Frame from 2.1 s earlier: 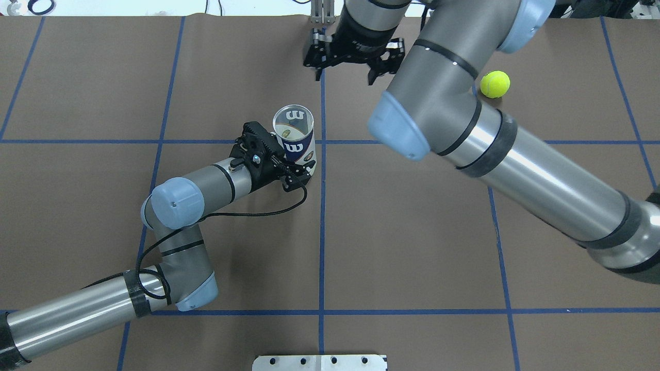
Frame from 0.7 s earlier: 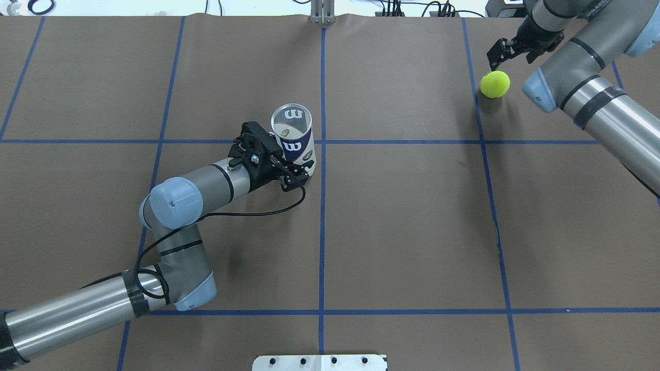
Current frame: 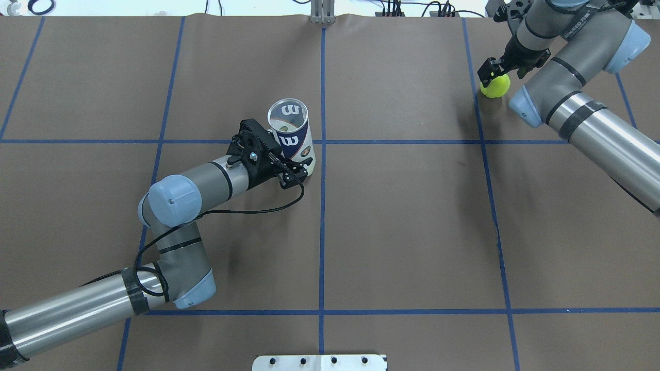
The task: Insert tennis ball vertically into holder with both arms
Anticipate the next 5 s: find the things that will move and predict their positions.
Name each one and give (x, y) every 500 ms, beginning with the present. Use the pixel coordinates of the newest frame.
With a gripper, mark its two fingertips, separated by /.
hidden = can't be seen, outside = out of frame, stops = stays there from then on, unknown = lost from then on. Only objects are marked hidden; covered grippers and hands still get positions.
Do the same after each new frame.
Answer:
yellow tennis ball: (495, 85) (495, 85) (493, 72) (471, 29) (416, 11) (365, 15) (319, 31) (288, 55) (288, 75) (289, 95) (290, 113)
robot's right gripper: (485, 85)/(517, 77) (480, 87)/(512, 79) (481, 82)/(504, 76) (460, 31)/(484, 29) (397, 6)/(425, 8) (357, 10)/(387, 15) (300, 27)/(333, 36) (267, 55)/(302, 65) (267, 84)/(301, 92) (271, 101)/(304, 108) (274, 105)/(307, 112)

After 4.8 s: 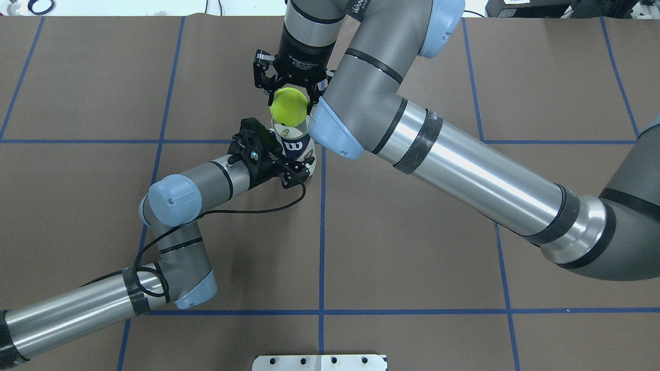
yellow tennis ball: (289, 106) (291, 122) (294, 138) stops
robot's left gripper: (286, 132)/(312, 158) (286, 133)/(312, 159) (286, 132)/(312, 159) (285, 131)/(311, 158) (257, 148)/(281, 176) (209, 131)/(232, 159) (111, 56)/(145, 77) (56, 33)/(94, 51) outside/(23, 59) outside outside
robot's right gripper: (273, 104)/(306, 111) (267, 100)/(313, 111) (265, 99)/(312, 110) (263, 98)/(311, 109) (265, 84)/(316, 97) (351, 59)/(400, 71) (493, 67)/(536, 68) (593, 69)/(635, 63) (627, 72)/outside (638, 84)/outside outside

